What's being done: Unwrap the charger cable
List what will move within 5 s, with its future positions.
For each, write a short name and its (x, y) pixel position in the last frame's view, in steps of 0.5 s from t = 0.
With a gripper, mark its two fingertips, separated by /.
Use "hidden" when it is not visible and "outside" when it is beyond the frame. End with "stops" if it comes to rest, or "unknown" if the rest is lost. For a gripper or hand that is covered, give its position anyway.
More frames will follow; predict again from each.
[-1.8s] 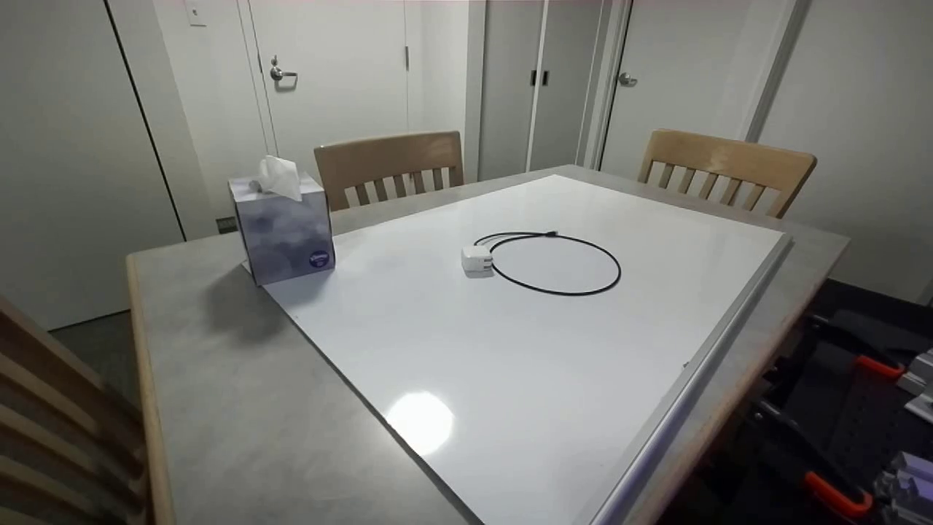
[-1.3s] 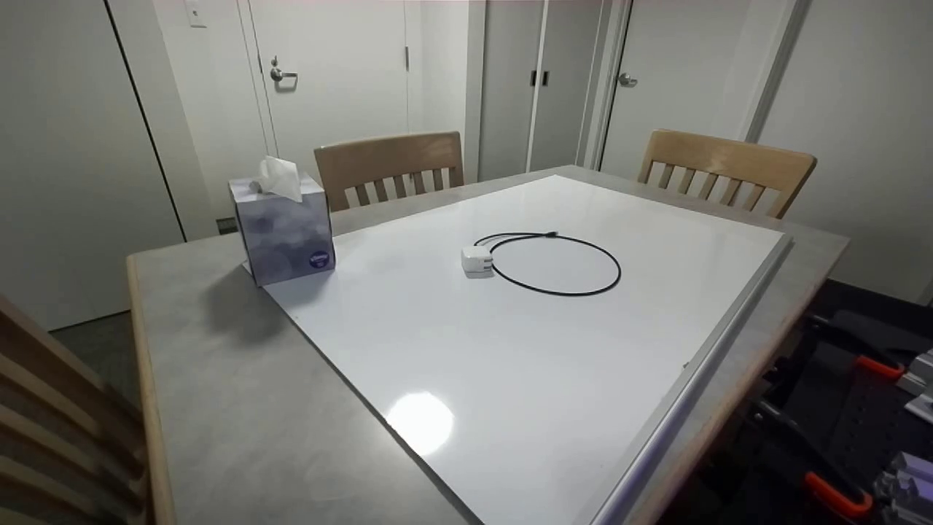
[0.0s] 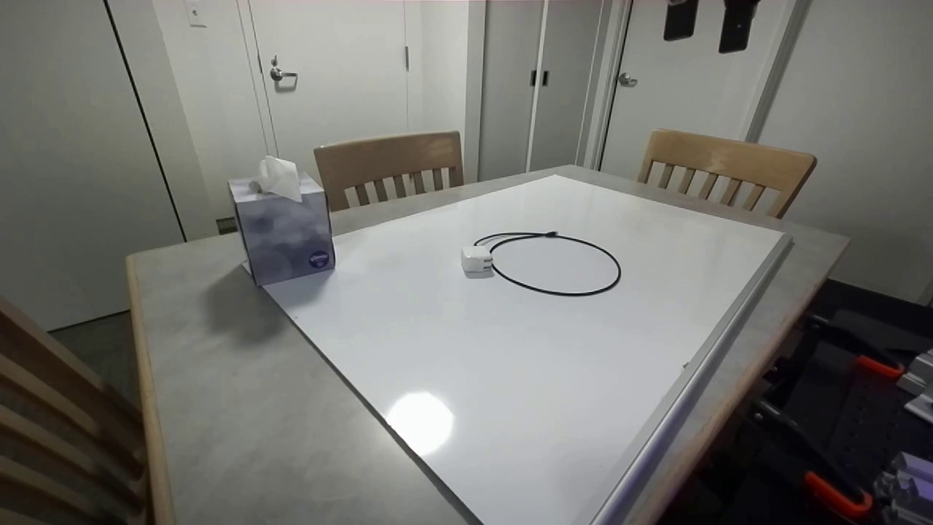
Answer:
gripper: (726, 49)/(679, 37) (706, 61)/(677, 56) (668, 109)/(662, 121) (666, 123)/(667, 141) (625, 116)/(624, 143) (577, 93)/(578, 129) (569, 98)/(569, 132) (546, 163)/(548, 196) (537, 199)/(542, 234) (543, 220)/(551, 256) (565, 209)/(570, 240)

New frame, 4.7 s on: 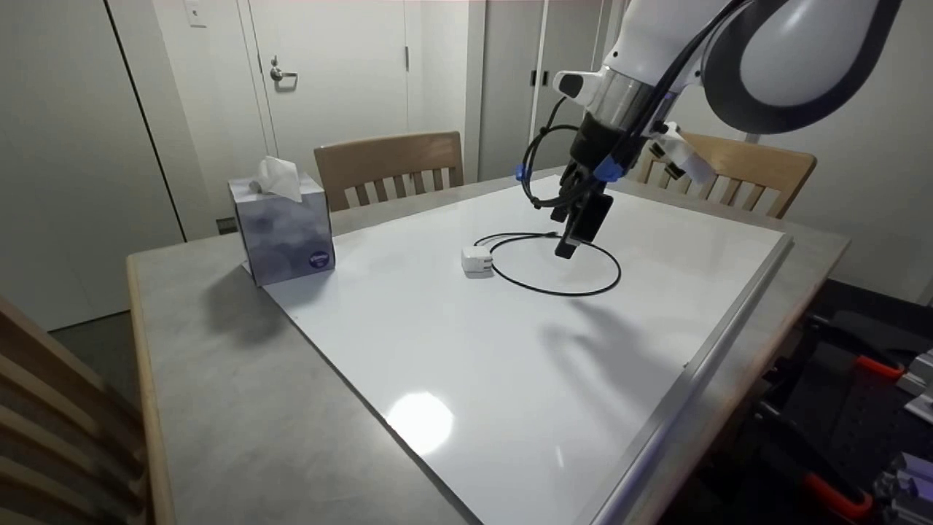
gripper: (554, 220)/(560, 253) (568, 203)/(575, 233) (548, 221)/(566, 251) (546, 222)/(564, 252) (554, 219)/(571, 247) (569, 214)/(587, 239) (560, 211)/(578, 235) (555, 208)/(575, 230) (551, 215)/(570, 236) (545, 223)/(562, 242) (545, 231)/(556, 243)

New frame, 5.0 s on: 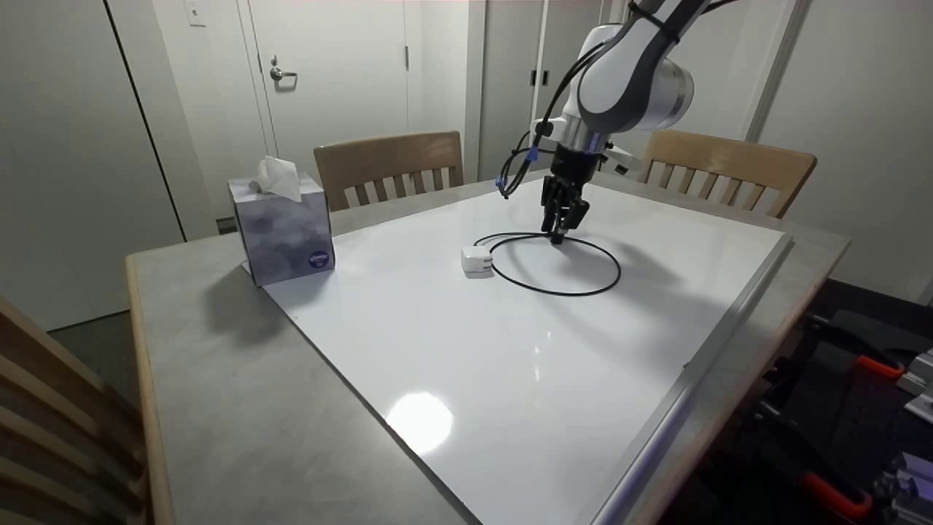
gripper: (545, 231)/(556, 243) (548, 235)/(550, 237) (548, 233)/(549, 234) (556, 231)/(557, 231) (552, 223)/(564, 233) (547, 214)/(568, 233) (545, 226)/(565, 246) (549, 233)/(560, 244) (551, 236)/(553, 238) (555, 235)/(557, 237) (553, 216)/(554, 218)

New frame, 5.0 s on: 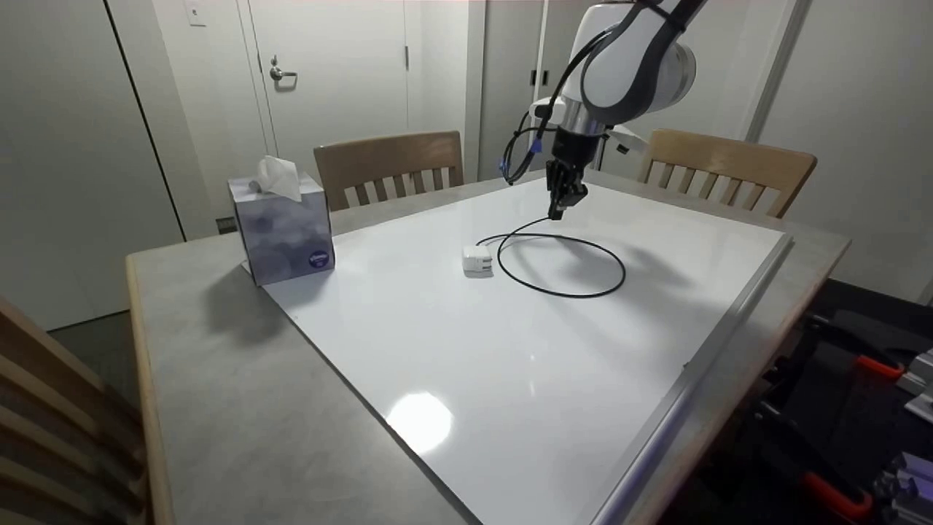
black charger cable: (554, 258) (555, 256) (558, 259) (563, 267) (558, 265) (539, 257) (535, 257) (528, 260) (525, 263) (525, 266) (518, 267)
gripper: (553, 216)/(554, 218) (509, 196)/(511, 198) (508, 199)/(510, 202) (507, 224)/(510, 226) (489, 207)/(493, 209) (463, 187)/(466, 190) (449, 187)/(452, 190) (421, 194)/(426, 196) (411, 204)/(416, 206) (408, 213)/(414, 214) (396, 211)/(402, 212)

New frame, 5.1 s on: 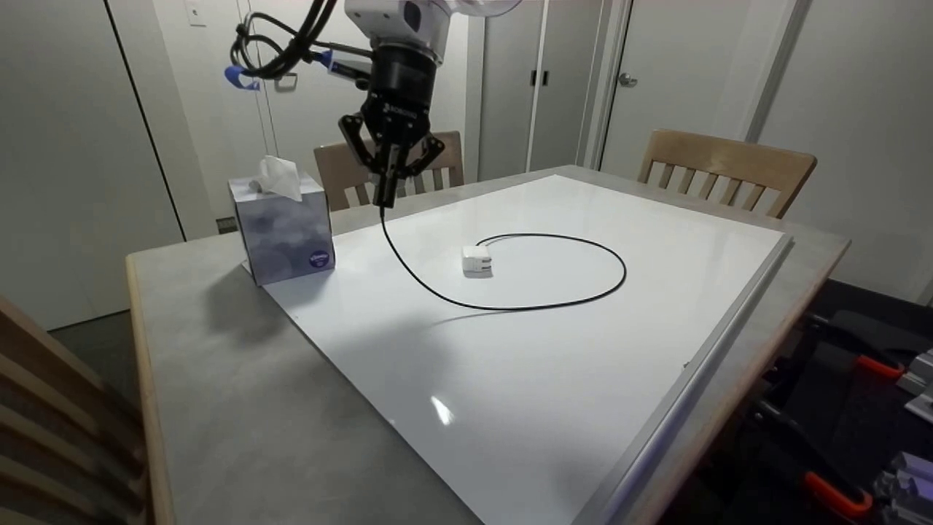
gripper: (380, 207)/(386, 208) (374, 214)/(380, 215) (368, 231)/(385, 231) (383, 218)/(432, 218) (410, 222)/(472, 215) (415, 232)/(475, 227) (409, 229)/(468, 225) (421, 245)/(478, 241) (442, 238)/(496, 241) (447, 241)/(502, 243) (444, 228)/(496, 225)

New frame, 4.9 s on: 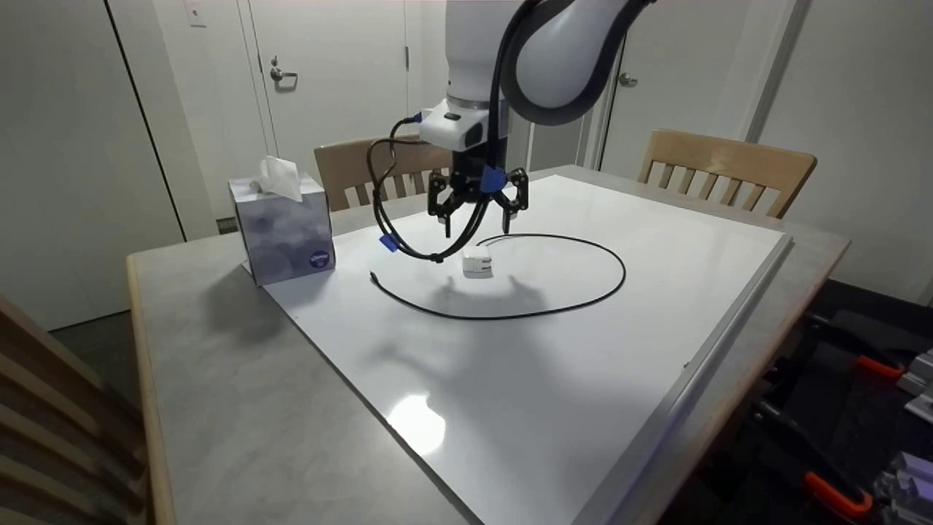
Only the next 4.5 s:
white charger adapter: (477, 260) (477, 260) (477, 260) (477, 260) (477, 260) (485, 257) (489, 251) (491, 249) (501, 246) (504, 248)
gripper: (448, 234)/(500, 230) (433, 221)/(485, 226) (444, 243)/(499, 246) (454, 245)/(507, 247) (459, 261)/(511, 262) (469, 263)/(499, 264) (471, 255)/(499, 258) (475, 252)/(502, 257) (488, 247)/(512, 255) (492, 247)/(516, 256)

